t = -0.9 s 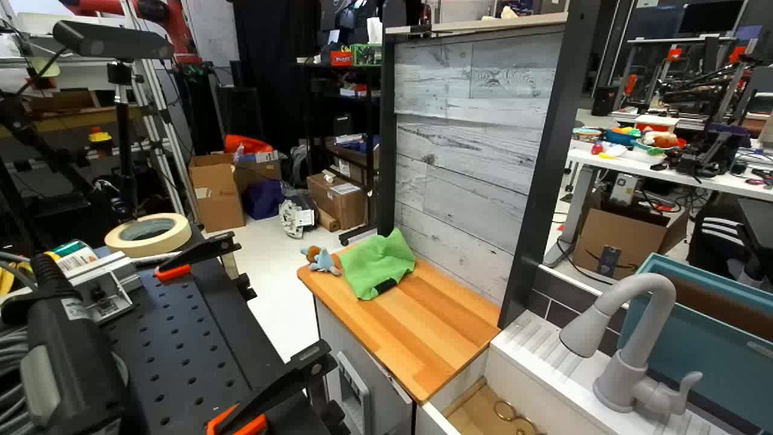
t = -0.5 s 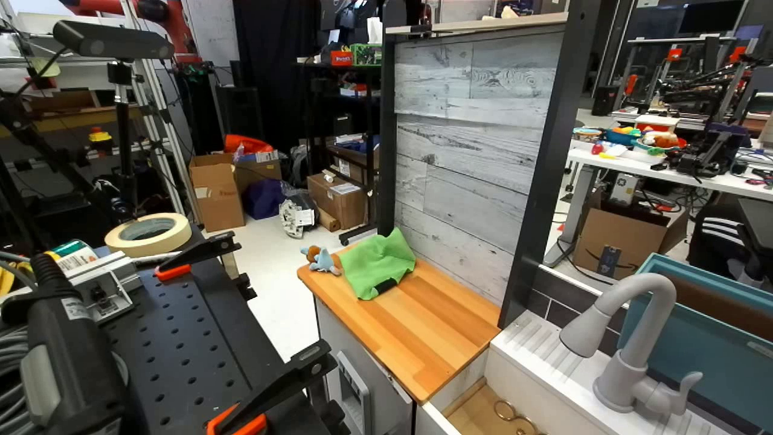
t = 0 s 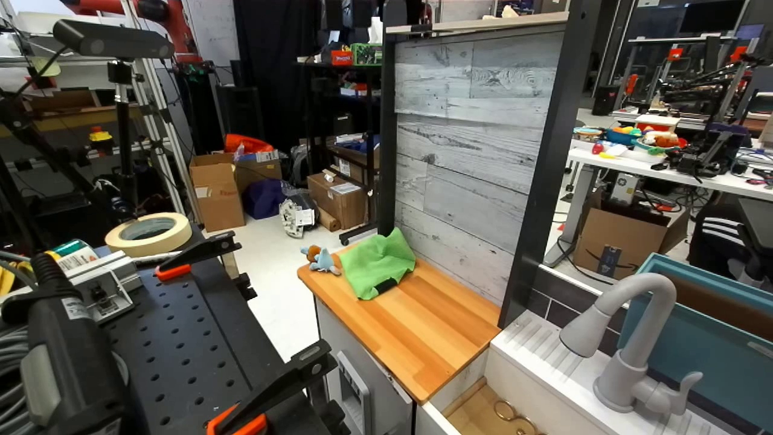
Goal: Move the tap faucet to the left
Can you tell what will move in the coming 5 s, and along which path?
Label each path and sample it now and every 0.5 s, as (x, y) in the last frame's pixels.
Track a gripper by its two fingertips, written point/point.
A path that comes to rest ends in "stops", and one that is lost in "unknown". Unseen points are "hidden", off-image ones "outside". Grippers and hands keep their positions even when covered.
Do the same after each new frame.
gripper: (363, 27)/(338, 31) (448, 98)/(415, 90) (529, 187)/(490, 166) (547, 211)/(508, 188) (557, 236)/(514, 211) (606, 285)/(550, 252) (673, 321)/(604, 276) (644, 344)/(608, 313) (608, 334)/(584, 311) (597, 329)/(580, 310) (588, 322)/(575, 302)

